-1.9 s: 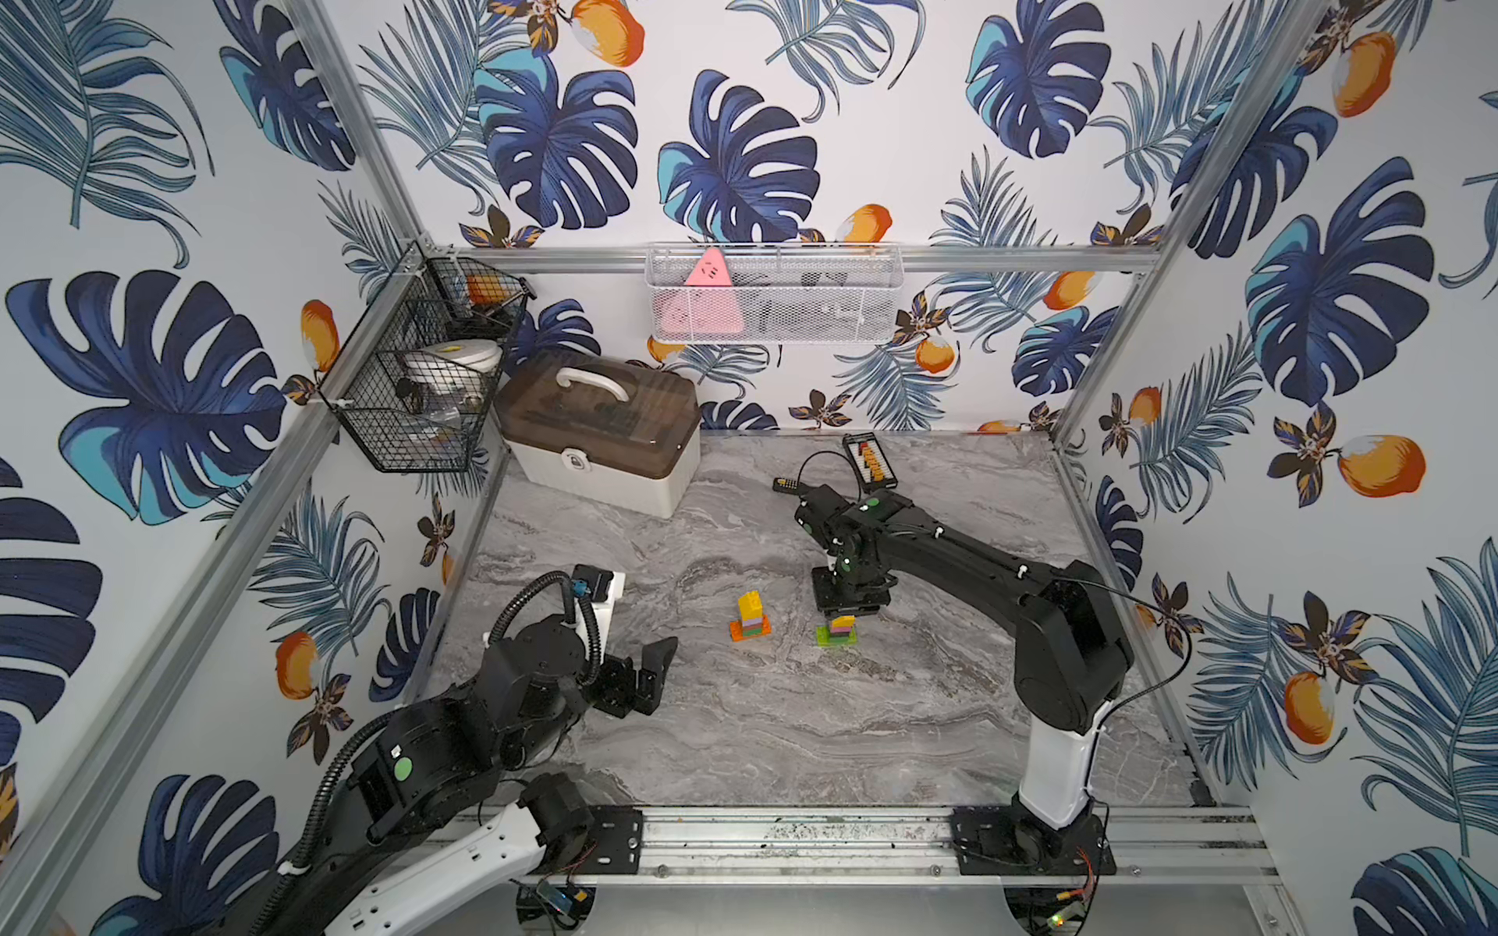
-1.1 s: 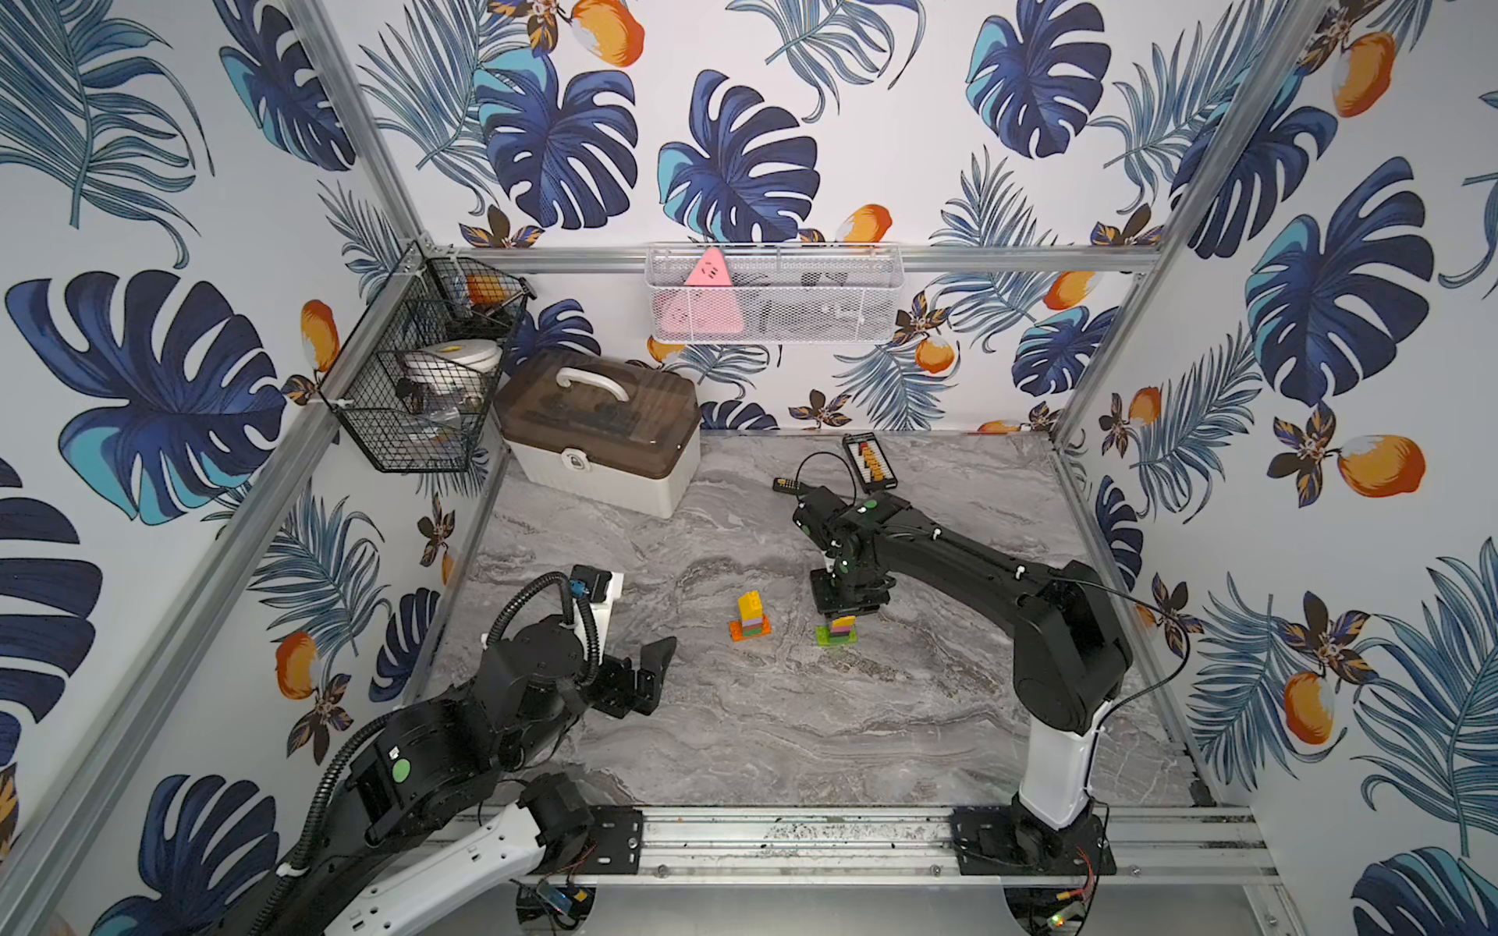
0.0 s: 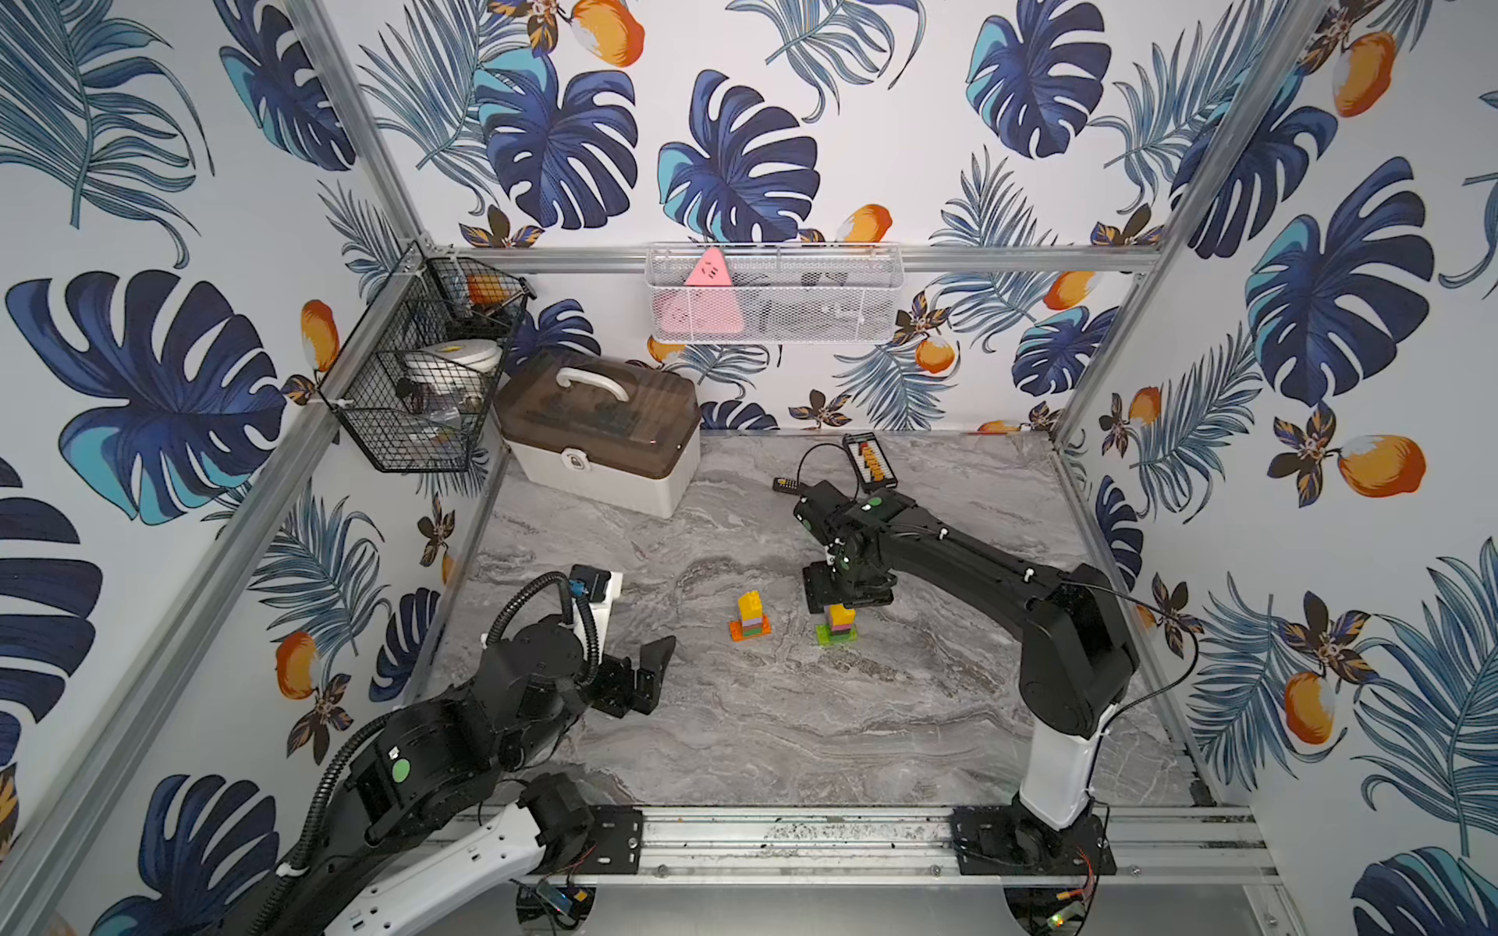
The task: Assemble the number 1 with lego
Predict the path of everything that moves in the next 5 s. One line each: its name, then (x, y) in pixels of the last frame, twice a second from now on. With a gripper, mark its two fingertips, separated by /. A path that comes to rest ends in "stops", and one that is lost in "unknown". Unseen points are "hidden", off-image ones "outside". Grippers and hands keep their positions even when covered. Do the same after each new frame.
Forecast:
lego stack with orange base: (749, 615) (749, 615) (749, 615) (749, 615) (755, 613) (756, 613) (756, 613) (750, 612) (741, 607) (719, 632) (721, 632)
robot's left gripper: (607, 619)/(675, 642) (663, 632)/(726, 654) (718, 658)/(761, 666) (741, 614)/(776, 621) (726, 602)/(780, 612) (730, 596)/(787, 602) (734, 609)/(772, 612) (743, 605)/(765, 607) (728, 592)/(751, 595) (703, 628)/(726, 628) (706, 637)/(728, 635)
robot's right gripper: (816, 608)/(861, 603) (828, 593)/(877, 588) (828, 606)/(874, 591) (828, 609)/(868, 588) (828, 604)/(872, 585) (864, 580)/(925, 578) (882, 583)/(944, 581) (887, 589)/(948, 588) (895, 591)/(955, 590) stops

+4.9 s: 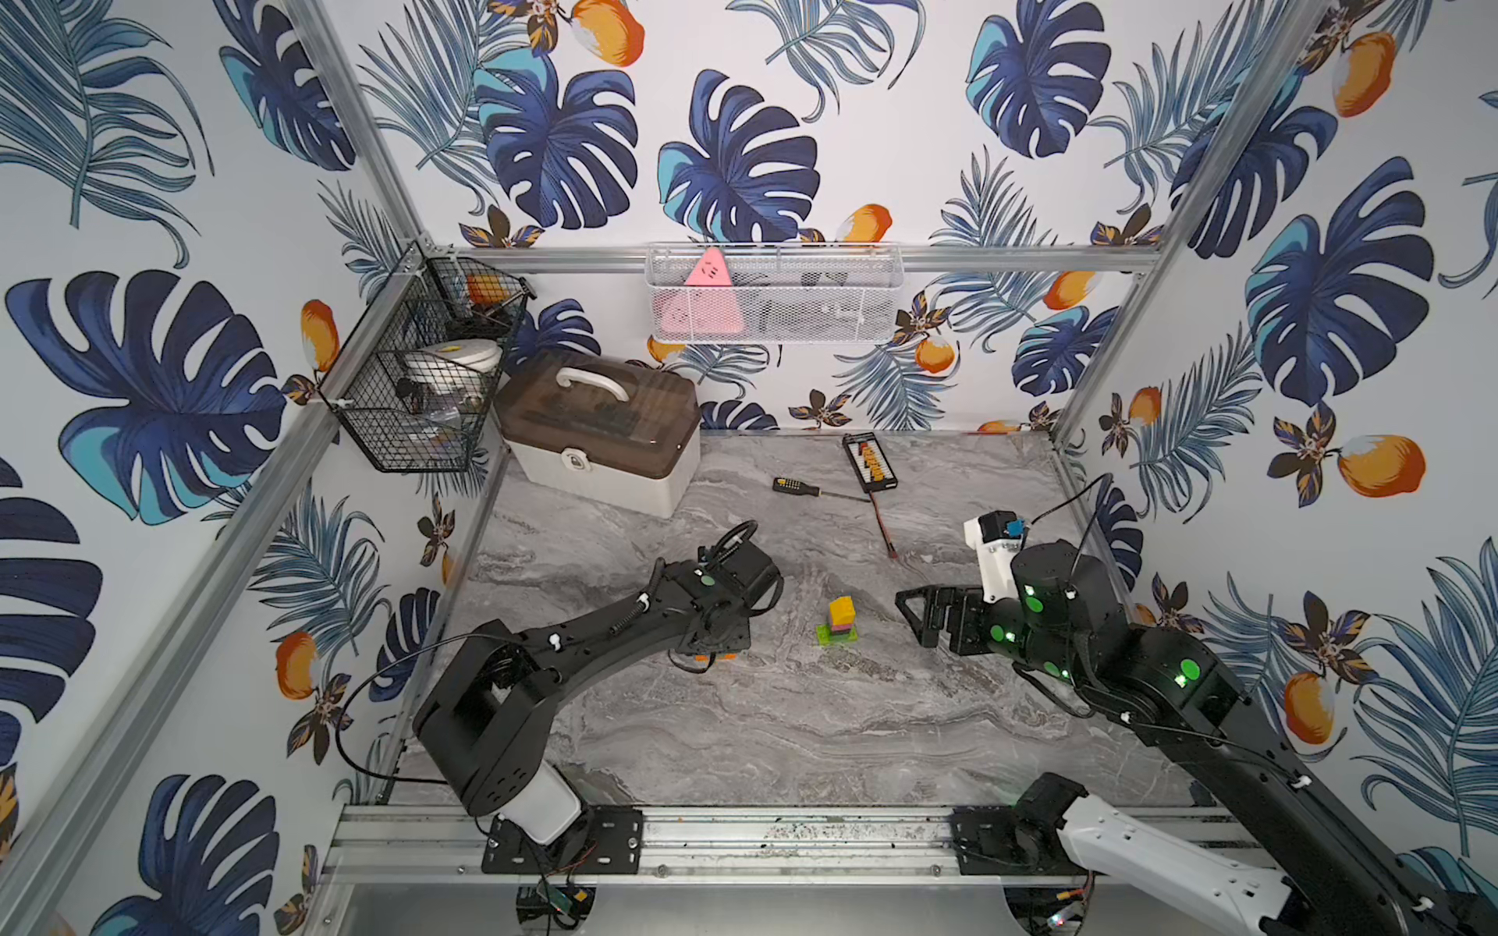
lego stack with orange base: (721, 632) hidden (721, 632) (721, 632) (721, 632) hidden hidden hidden (742, 653) (756, 700) (756, 700)
robot's left gripper: (703, 637)/(726, 636) (709, 629)/(731, 626) (694, 619)/(757, 608) (556, 623)/(627, 601) (540, 632)/(612, 619) (546, 631)/(616, 621) stops
robot's right gripper: (898, 597)/(957, 596) (900, 594)/(960, 592) (885, 606)/(943, 601) (746, 670)/(806, 648) (689, 695)/(741, 669) (703, 651)/(747, 638) (699, 645)/(730, 636) (701, 629)/(722, 623) (732, 650)/(754, 646) (742, 696)/(765, 692) (732, 659)/(783, 649)

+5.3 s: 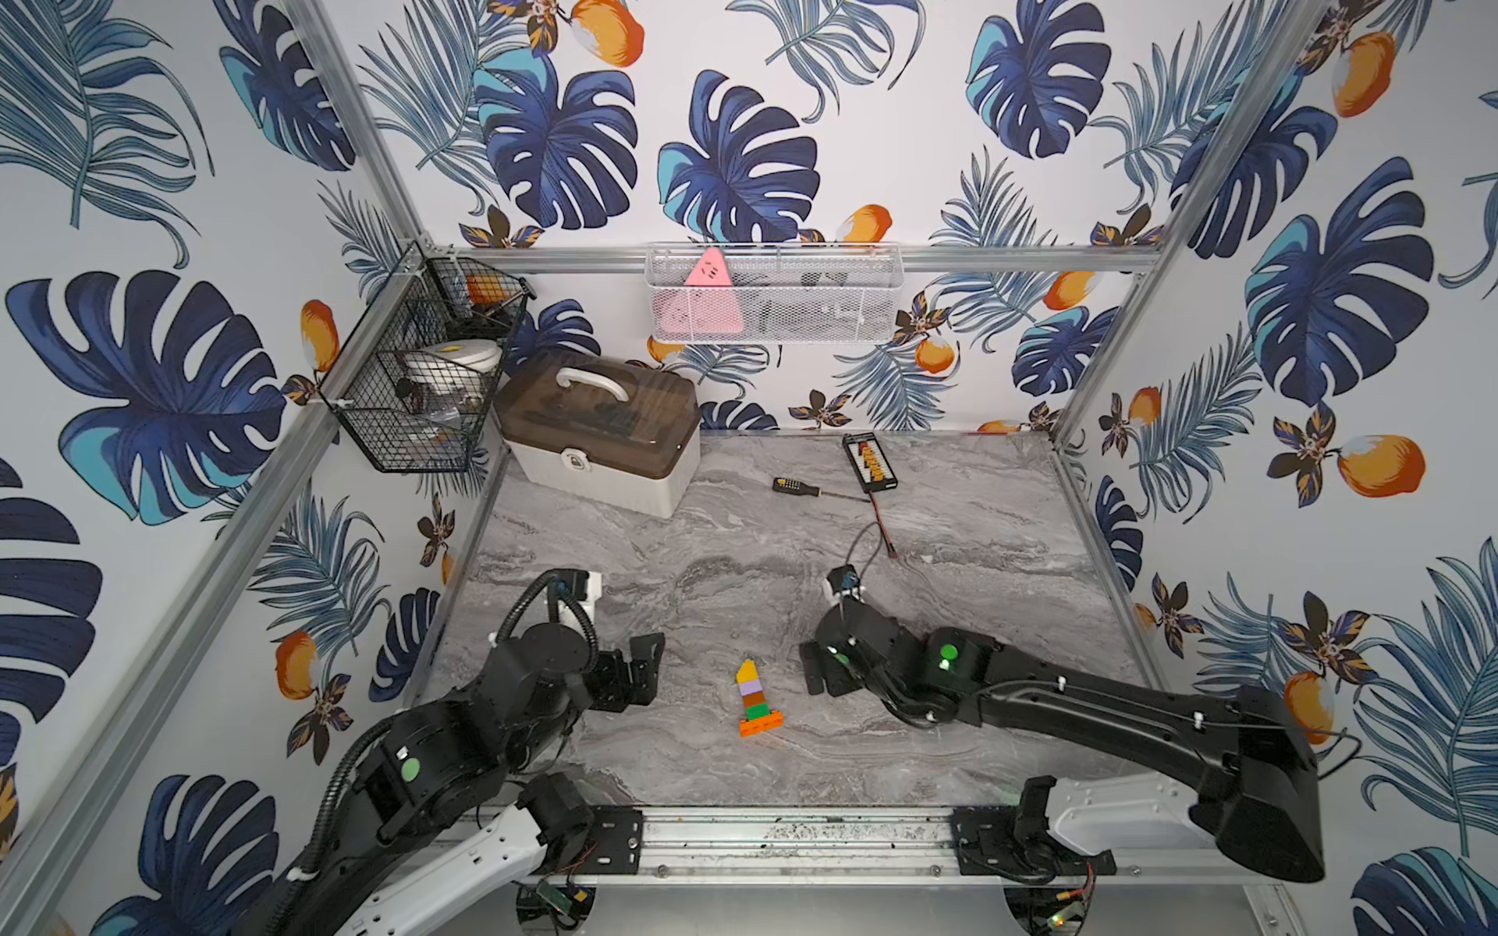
lego stack with lime green base: hidden (838, 622) (838, 622) (838, 622) (838, 622) (838, 622) (838, 622) (844, 635) (868, 698) (869, 736) (858, 727)
robot's left gripper: (596, 634)/(664, 639) (674, 680)/(728, 686) (689, 685)/(740, 690) stops
robot's right gripper: (800, 654)/(858, 637) (840, 622)/(890, 618) (826, 632)/(871, 623) (821, 622)/(857, 615) (819, 618)/(853, 611) (823, 617)/(851, 611) (827, 611)/(846, 607) (832, 615)/(853, 610) (855, 696)/(875, 690) (852, 729)/(872, 723) (831, 705)/(874, 694)

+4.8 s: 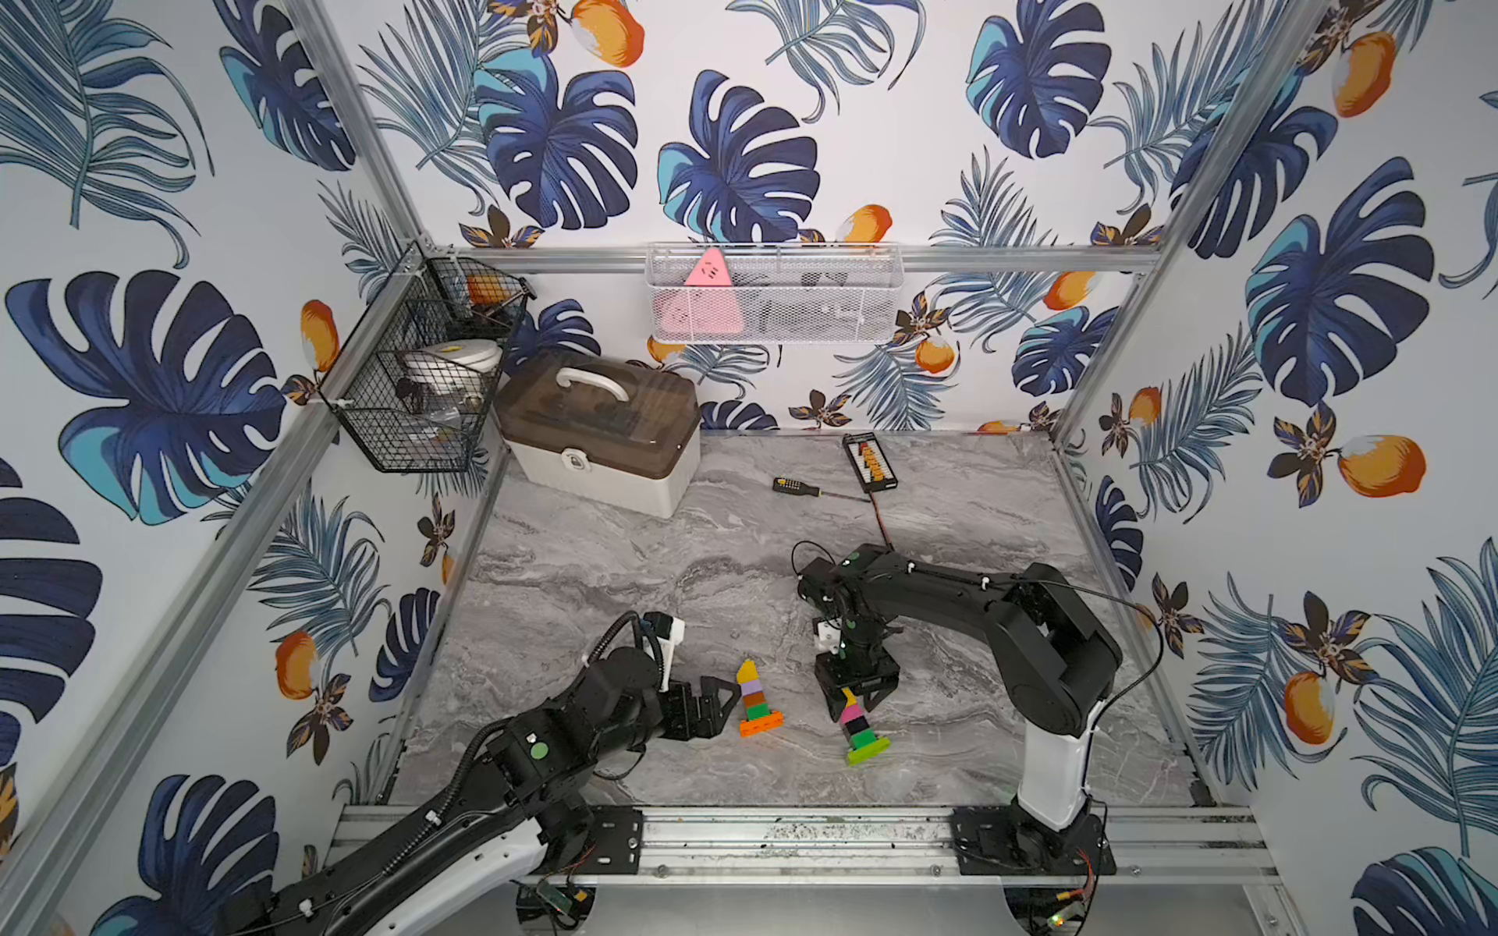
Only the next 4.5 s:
lego stack with lime green base: (859, 728) (856, 727) (854, 726) (850, 717) (845, 697) stops
robot's left gripper: (690, 688)/(740, 692) (695, 688)/(746, 692) (690, 689)/(740, 693) (671, 659)/(725, 663) (637, 603)/(700, 607) (575, 573)/(640, 574) (591, 577)/(650, 582) (597, 568)/(653, 574) stops
robot's right gripper: (834, 719)/(867, 710) (850, 700)/(898, 694) (861, 794)/(907, 793) (810, 765)/(852, 768) (793, 688)/(851, 682) (918, 574)/(988, 579) (941, 588)/(1007, 598) (943, 565)/(1005, 574) (941, 556)/(1001, 563) (937, 559)/(997, 565)

